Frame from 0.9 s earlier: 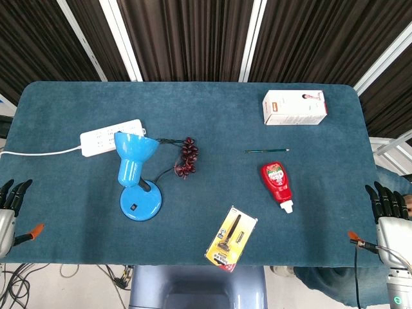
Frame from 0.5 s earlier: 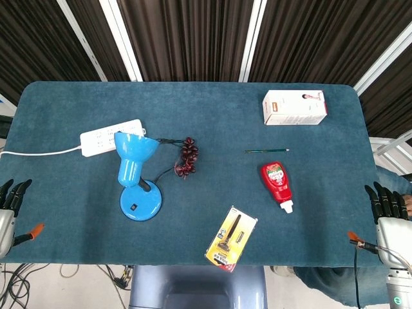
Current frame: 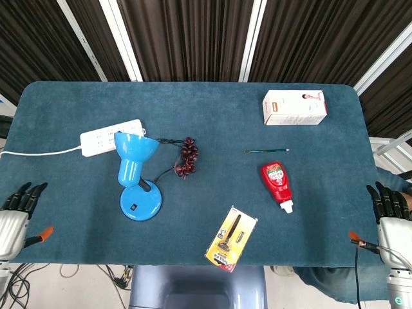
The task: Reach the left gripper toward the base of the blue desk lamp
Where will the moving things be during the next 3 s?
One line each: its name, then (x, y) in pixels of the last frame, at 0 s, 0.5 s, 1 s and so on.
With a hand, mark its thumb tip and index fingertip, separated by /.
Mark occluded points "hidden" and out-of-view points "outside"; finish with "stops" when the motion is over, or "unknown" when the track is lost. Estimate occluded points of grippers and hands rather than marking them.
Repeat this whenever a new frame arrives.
left robot hand: (53, 228)/(46, 184) (91, 225)/(101, 194) (107, 227)/(119, 202) (117, 229)/(132, 205) (121, 230)/(136, 206) (120, 225)/(132, 202) (82, 219)/(82, 181)
right robot hand: (350, 232)/(368, 186) (351, 232)/(370, 185) (352, 231)/(372, 185) (354, 231)/(375, 185) stops

